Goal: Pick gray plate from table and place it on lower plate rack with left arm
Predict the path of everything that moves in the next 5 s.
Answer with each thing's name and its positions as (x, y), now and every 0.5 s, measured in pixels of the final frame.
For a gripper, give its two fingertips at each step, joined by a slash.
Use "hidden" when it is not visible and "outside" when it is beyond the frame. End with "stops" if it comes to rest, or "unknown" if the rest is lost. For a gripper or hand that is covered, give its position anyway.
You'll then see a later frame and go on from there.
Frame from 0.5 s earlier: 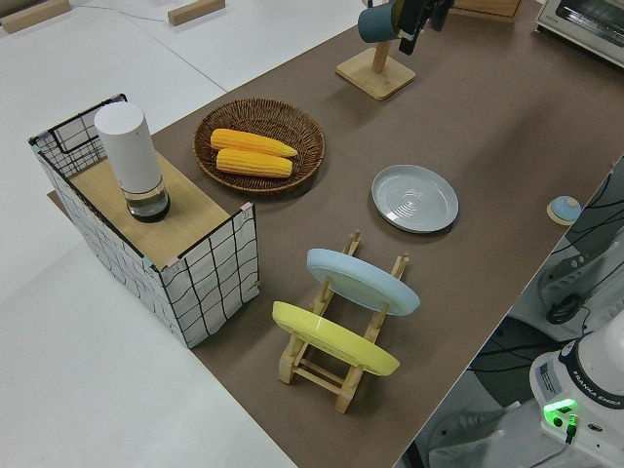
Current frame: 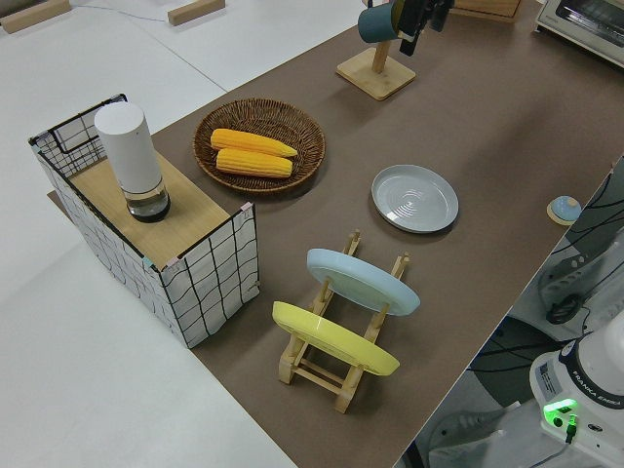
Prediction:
gray plate: (414, 199) (414, 199) (414, 199) (414, 199) (414, 199) (414, 199) (414, 199) (414, 199) (413, 198) (414, 190) (421, 154)
black robot gripper: (406, 53)/(436, 29) (407, 57)/(437, 33) (407, 66)/(437, 42) (397, 112)/(425, 86) (387, 157)/(414, 130) (386, 187)/(412, 159) (388, 210)/(413, 182) (390, 232)/(414, 204) (394, 229)/(407, 212) (398, 218)/(402, 210) (404, 177)/(408, 169)

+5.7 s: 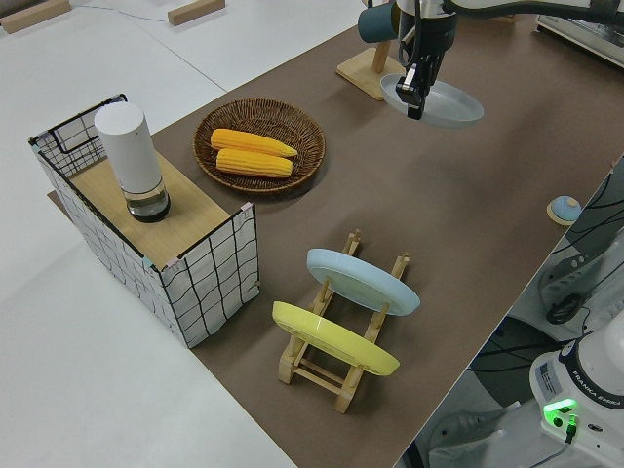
gray plate: (432, 100) (424, 126) (411, 158) (398, 193) (391, 210) (387, 222) (386, 230) (385, 237) stops
black robot gripper: (413, 117)/(417, 109) (408, 131)/(412, 123) (402, 153)/(405, 146) (395, 178)/(397, 171) (394, 194)/(396, 187) (394, 207)/(396, 200) (392, 212)/(396, 207) (389, 214)/(396, 212) (398, 180)/(407, 172) (410, 136)/(423, 120) (416, 87)/(446, 63)

